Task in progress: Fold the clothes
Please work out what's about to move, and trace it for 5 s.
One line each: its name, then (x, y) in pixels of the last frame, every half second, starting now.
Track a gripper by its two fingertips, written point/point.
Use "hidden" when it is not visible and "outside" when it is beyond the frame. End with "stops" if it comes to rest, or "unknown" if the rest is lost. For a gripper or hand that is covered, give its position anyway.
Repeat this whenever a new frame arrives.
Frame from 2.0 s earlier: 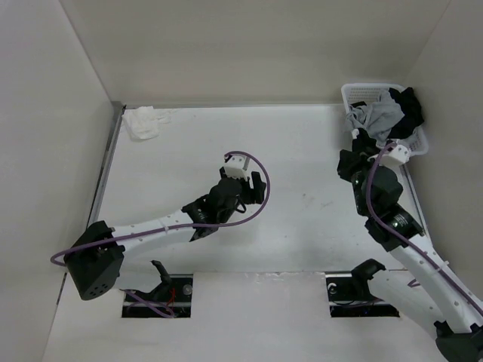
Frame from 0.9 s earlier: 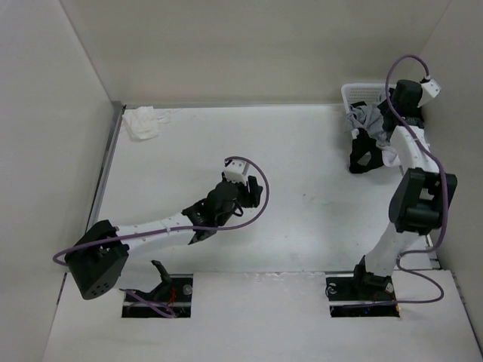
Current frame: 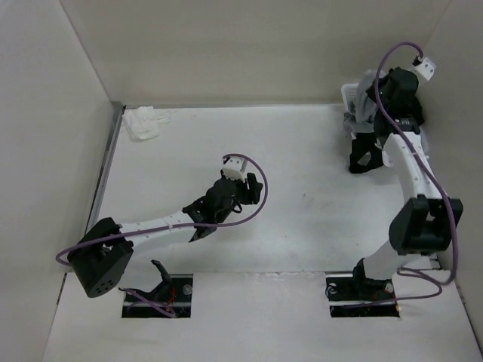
gray tank top: (366, 104) (331, 136) (296, 168) (262, 199) (256, 192) (246, 199) (243, 200) (247, 181) (248, 179) (246, 178) (242, 179)
robot's left gripper: (247, 180)/(262, 184) (203, 156)/(218, 153) (199, 171)/(213, 166) (228, 207)/(240, 207) (231, 196)/(234, 195) (217, 164)/(219, 163) (200, 168)/(210, 163) (192, 202)/(198, 199) (186, 220)/(194, 216) (192, 216)/(194, 215) (184, 201)/(186, 200)
robot's right gripper: (377, 80)/(377, 80) (327, 68)/(327, 68) (267, 148)/(274, 150) (279, 185)/(285, 186) (264, 189)/(265, 189) (253, 225)/(255, 225) (277, 219)/(281, 220) (273, 174)/(273, 174) (278, 163)/(285, 167) (283, 172)/(290, 176) (294, 181)/(304, 185)

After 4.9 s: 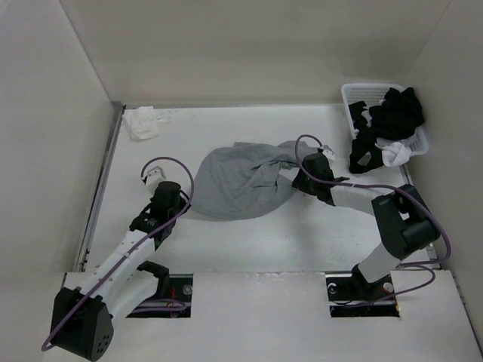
gray tank top: (243, 179) (241, 179) (240, 179) (247, 165) (244, 157) (253, 169) (258, 59) (256, 97) (256, 151) (239, 184) (235, 96)
robot's left gripper: (181, 200)/(183, 199) (177, 200)/(178, 199) (179, 198)/(181, 197) (164, 138)/(165, 136) (86, 90)/(87, 89) (171, 77)/(173, 75) (135, 4)/(137, 2) (164, 122)/(166, 121) (107, 86)/(109, 85) (146, 64)/(149, 62) (114, 4)/(117, 2)
robot's right gripper: (294, 182)/(302, 185) (286, 187)/(294, 190) (292, 195)/(292, 195) (330, 143)/(330, 143) (416, 88)/(416, 88) (326, 57)/(326, 57) outside (317, 136)/(317, 136) (417, 86)/(417, 86) (316, 58)/(316, 58) (329, 4)/(329, 4)

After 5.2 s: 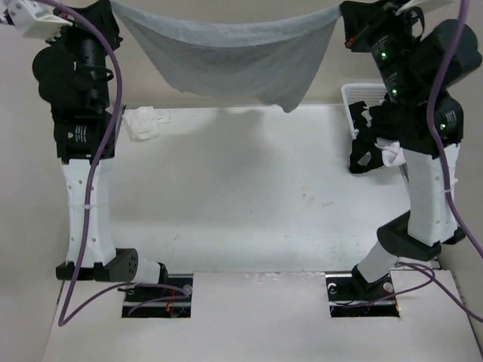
gray tank top: (235, 54) (236, 133) (230, 187) (229, 183) (232, 178) stops
robot's left gripper: (104, 1)/outside (166, 155)/(168, 154) (161, 195)/(163, 193) (174, 174)/(176, 172) (184, 215)/(189, 211) (184, 190)/(190, 186) (186, 212)/(190, 210) (185, 221)/(189, 218) (185, 219)/(189, 216) stops
robot's right gripper: (344, 1)/(344, 1) (311, 165)/(311, 165) (299, 240)/(299, 240) (297, 164)/(297, 164) (302, 180)/(302, 180) (303, 192)/(303, 192) (304, 195)/(304, 195) (304, 195)/(304, 195) (302, 195)/(302, 195) stops

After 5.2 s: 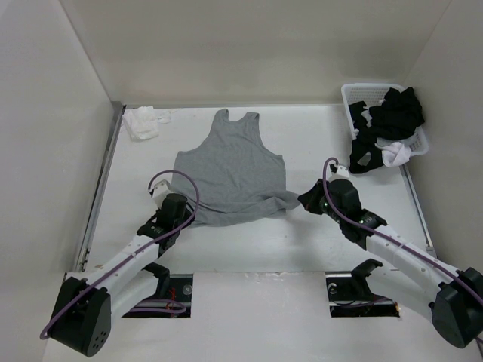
gray tank top: (231, 175) (231, 175) (231, 175) (232, 174) (231, 173) (232, 157) (233, 147) stops
robot's left gripper: (185, 215)/(189, 212) (186, 216)/(189, 214) (188, 214)/(190, 213) (176, 195)/(177, 194) (162, 159)/(164, 158) (162, 106)/(163, 105) (171, 103)/(177, 96) (174, 165)/(181, 157) (172, 182)/(178, 172) (175, 176)/(177, 170) (175, 179)/(176, 176)
robot's right gripper: (299, 197)/(299, 197) (299, 197)/(299, 197) (299, 196)/(299, 196) (302, 205)/(302, 205) (300, 177)/(300, 177) (297, 110)/(297, 110) (284, 101)/(291, 105) (289, 149)/(291, 150) (288, 177)/(296, 182) (287, 175)/(293, 180) (287, 175)/(292, 179)

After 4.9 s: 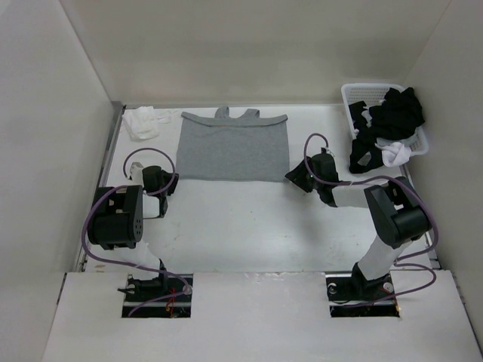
gray tank top: (233, 148) (233, 149) (232, 155) (231, 187) (239, 198) (244, 202) (241, 190) (240, 192) (243, 198) stops
robot's left gripper: (175, 177)/(176, 174) (174, 176)/(175, 173) (172, 169)/(173, 168) (140, 153)/(141, 152) (164, 169)/(166, 168) (180, 148)/(181, 147) (176, 157)/(177, 156) (169, 183)/(170, 181) (161, 203)/(165, 195) (220, 192)/(227, 188) (222, 176)/(229, 173)
robot's right gripper: (287, 175)/(293, 180) (288, 176)/(290, 178) (290, 175)/(290, 175) (330, 174)/(330, 174) (307, 176)/(307, 176) (303, 145)/(303, 145) (310, 156)/(310, 156) (306, 198)/(306, 198) (305, 211)/(312, 217) (298, 201)/(303, 205) (298, 201)/(298, 201)

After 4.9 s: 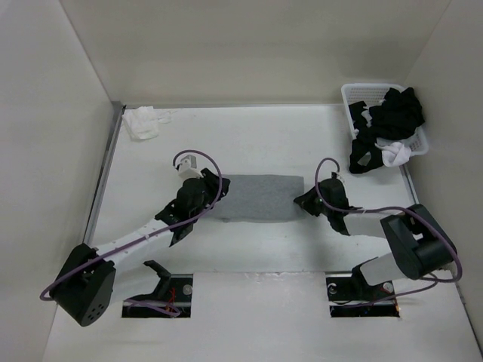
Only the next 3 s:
gray tank top: (244, 198) (256, 199) (251, 201) (245, 200) stops
robot's left gripper: (221, 183)/(228, 180) (229, 174)/(236, 172) (210, 166)/(217, 163) (195, 174)/(202, 170) (226, 194)/(234, 191) (185, 190)/(201, 182) (174, 200)/(189, 189)
robot's right gripper: (296, 200)/(296, 200) (314, 192)/(314, 192) (256, 180)/(256, 180) (215, 193)/(224, 192) (272, 207)/(272, 207) (285, 206)/(299, 208) (295, 203)/(309, 207)

